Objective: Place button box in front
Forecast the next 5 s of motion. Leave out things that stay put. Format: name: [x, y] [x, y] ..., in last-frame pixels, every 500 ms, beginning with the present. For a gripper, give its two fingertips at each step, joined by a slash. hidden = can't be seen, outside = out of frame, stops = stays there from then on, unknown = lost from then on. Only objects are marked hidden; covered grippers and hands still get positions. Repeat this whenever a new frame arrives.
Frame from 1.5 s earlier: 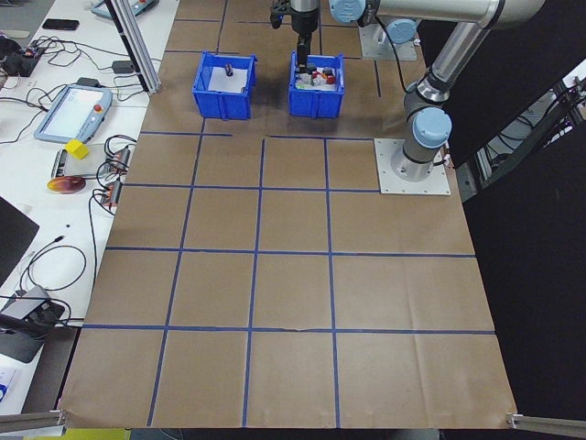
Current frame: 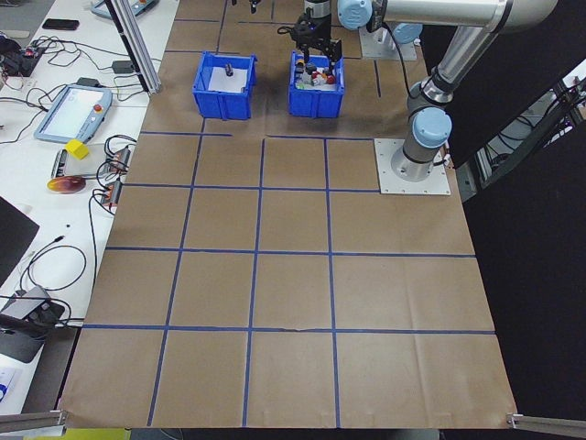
blue bin of buttons: [316, 85] [316, 85] [316, 85] [316, 85] [316, 85] [313, 85] [301, 84] [289, 84] [270, 81] [249, 78] [227, 75]
blue bin with white liner: [224, 85] [224, 85] [224, 85] [224, 85] [223, 84] [221, 77] [213, 51] [205, 25] hidden hidden hidden
left gripper: [233, 4]/[254, 12] [229, 32]/[254, 35] [230, 56]/[255, 59] [234, 65]/[255, 68] [238, 69]/[254, 71] [240, 66]/[251, 68] [234, 41]/[242, 42] [227, 15]/[234, 16] outside outside outside
right gripper: [306, 62]/[331, 70] [325, 64]/[350, 67] [329, 70]/[355, 72] [332, 74]/[353, 76] [335, 77]/[350, 78] [334, 79]/[345, 80] [324, 77]/[333, 79] [313, 76]/[321, 77] [295, 75]/[302, 75] [273, 72]/[280, 73] [251, 70]/[258, 71]

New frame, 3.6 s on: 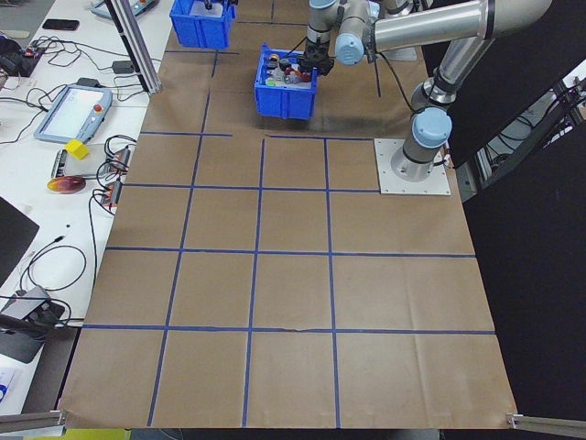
blue bin of buttons: [286, 83] [264, 80] [243, 77] [221, 75] [222, 77] [224, 80] stops
blue bin with white liner: [202, 17] hidden hidden hidden hidden hidden [290, 5] [296, 20] [299, 36] [299, 54] [303, 61]
left gripper: [225, 8]/[232, 9] outside outside outside outside outside outside outside [317, 27]/[323, 28] [320, 44]/[326, 45] [325, 52]/[331, 53]
right gripper: [310, 76]/[318, 77] [288, 74]/[296, 75] [266, 72]/[274, 73] [244, 70]/[252, 71] [241, 68]/[253, 71] [239, 67]/[256, 71] [241, 65]/[261, 71] [262, 63]/[279, 76] [286, 65]/[298, 80] [314, 70]/[318, 83] [319, 69]/[319, 80]

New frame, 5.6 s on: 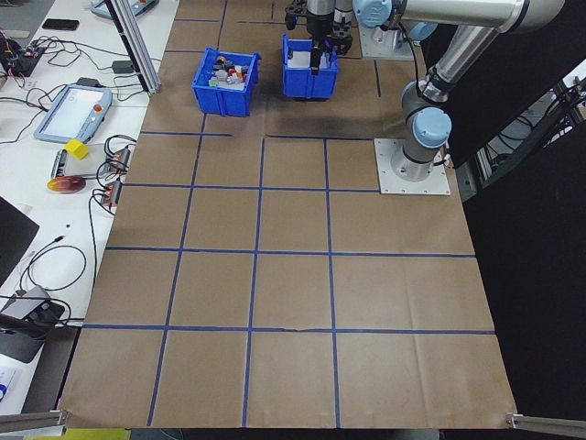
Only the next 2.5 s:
left gripper: [331, 59]/[338, 60] [324, 51]/[336, 53] [317, 44]/[335, 46] [313, 40]/[334, 42] outside outside
right gripper: [316, 64]/[314, 74] [311, 64]/[309, 74] [306, 64]/[304, 74] [303, 64]/[300, 74] [300, 62]/[298, 72] [299, 61]/[296, 71]

